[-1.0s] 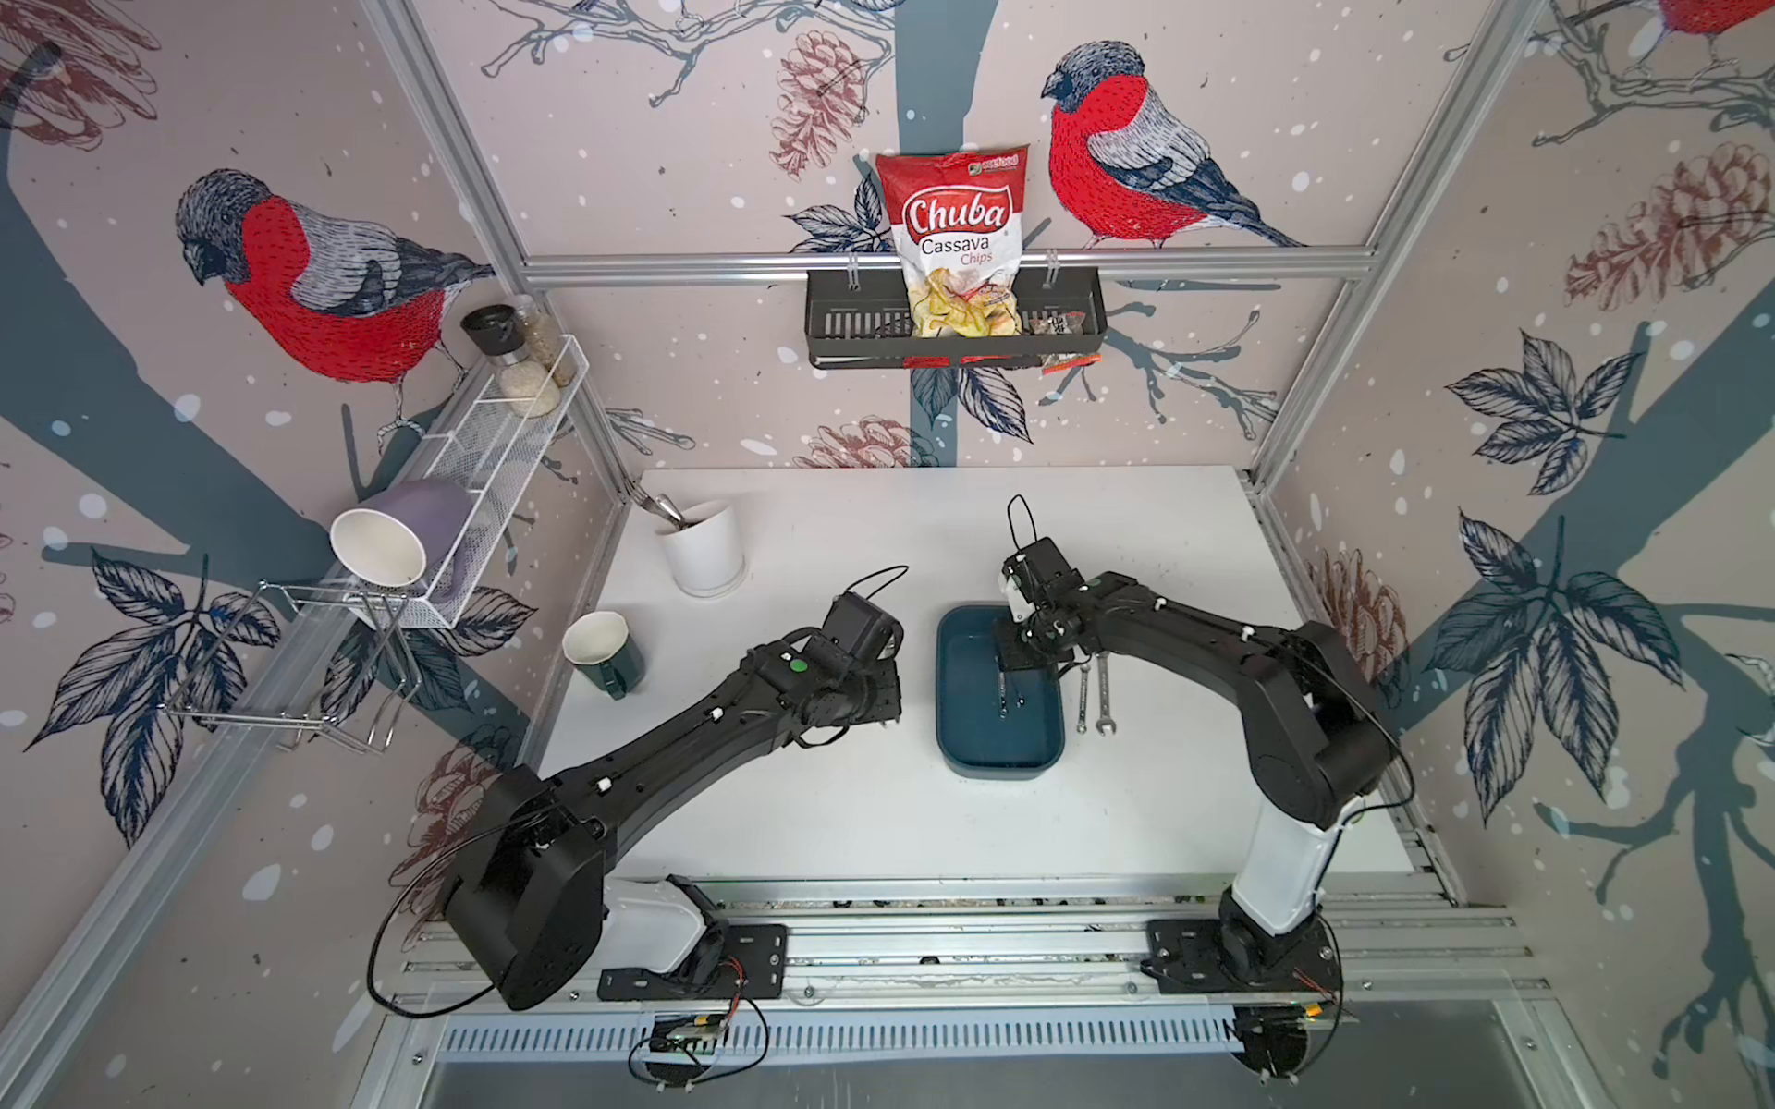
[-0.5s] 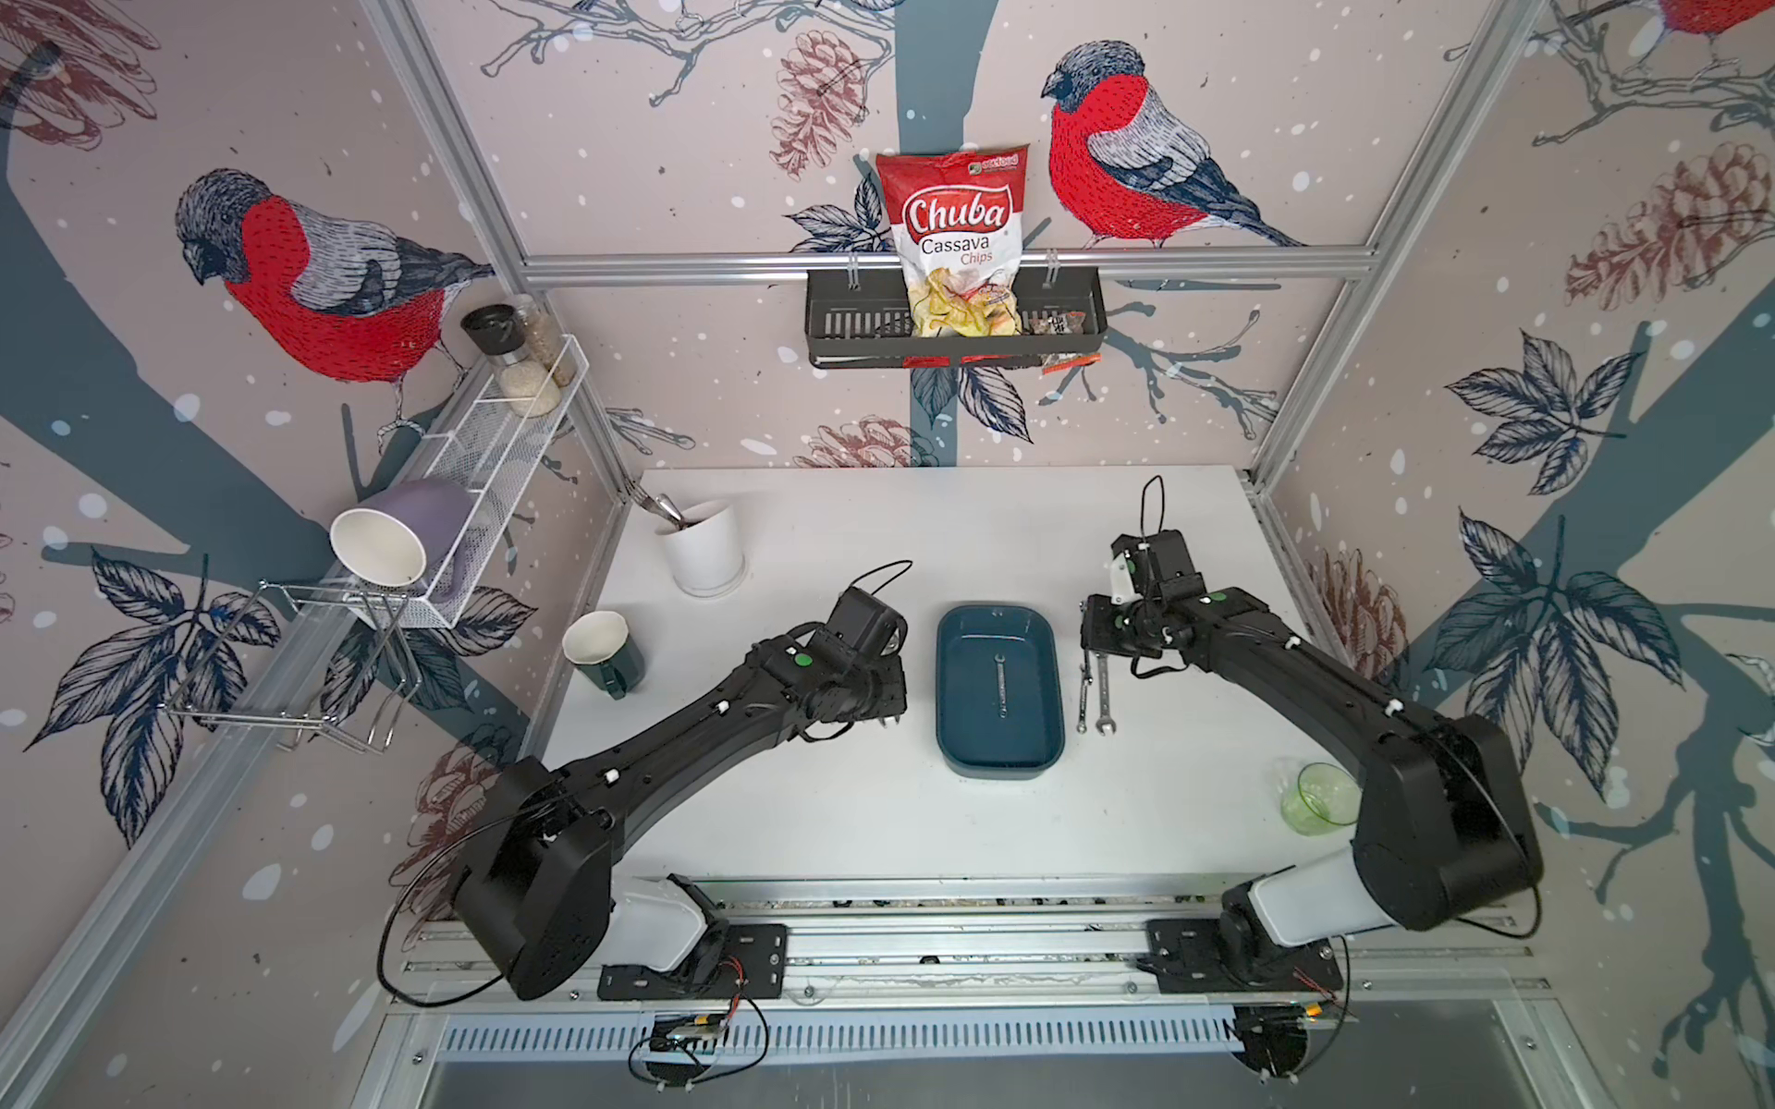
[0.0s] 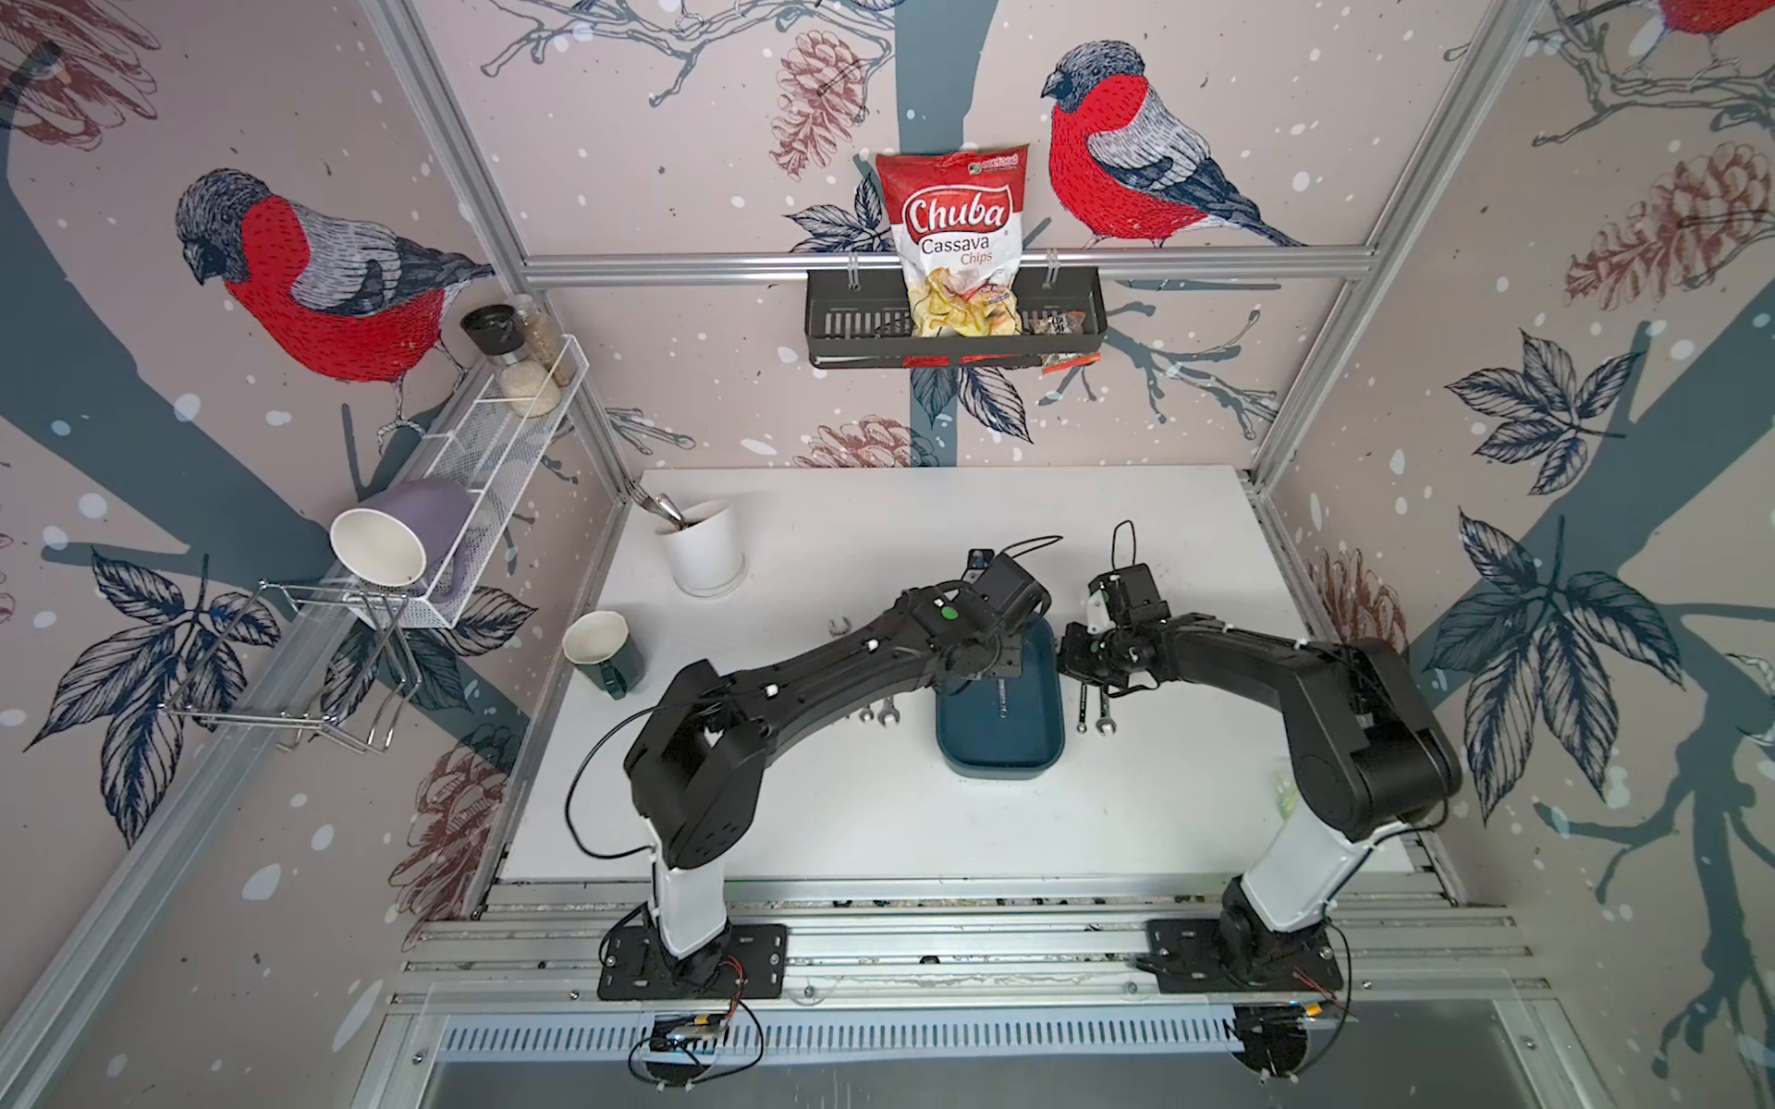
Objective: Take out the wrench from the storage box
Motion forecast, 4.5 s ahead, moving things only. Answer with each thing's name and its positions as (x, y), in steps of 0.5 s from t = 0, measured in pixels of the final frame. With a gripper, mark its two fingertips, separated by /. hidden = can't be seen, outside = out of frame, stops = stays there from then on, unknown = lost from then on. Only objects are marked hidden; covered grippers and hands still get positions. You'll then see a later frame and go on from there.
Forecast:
small silver wrench: (1001, 682) (1001, 682) (1001, 682) (1001, 682) (988, 666) (971, 646) (904, 649) (915, 677) stops
robot's left gripper: (981, 648)/(1002, 650) (991, 662)/(1013, 665) (987, 677)/(1006, 681) (999, 676)/(1001, 676) (994, 666)/(995, 667) (972, 628)/(973, 628) (894, 645)/(894, 645) (901, 660)/(920, 660) (723, 622)/(779, 605) (662, 652)/(719, 635)
robot's right gripper: (1054, 664)/(1056, 664) (1044, 660)/(1061, 667) (1062, 637)/(1086, 647) (1078, 635)/(1105, 647) (1085, 637)/(1112, 649) (1088, 639)/(1114, 651) (1089, 634)/(1116, 646) (1114, 625)/(1153, 638) (1174, 648)/(1244, 665) (1177, 627)/(1244, 642)

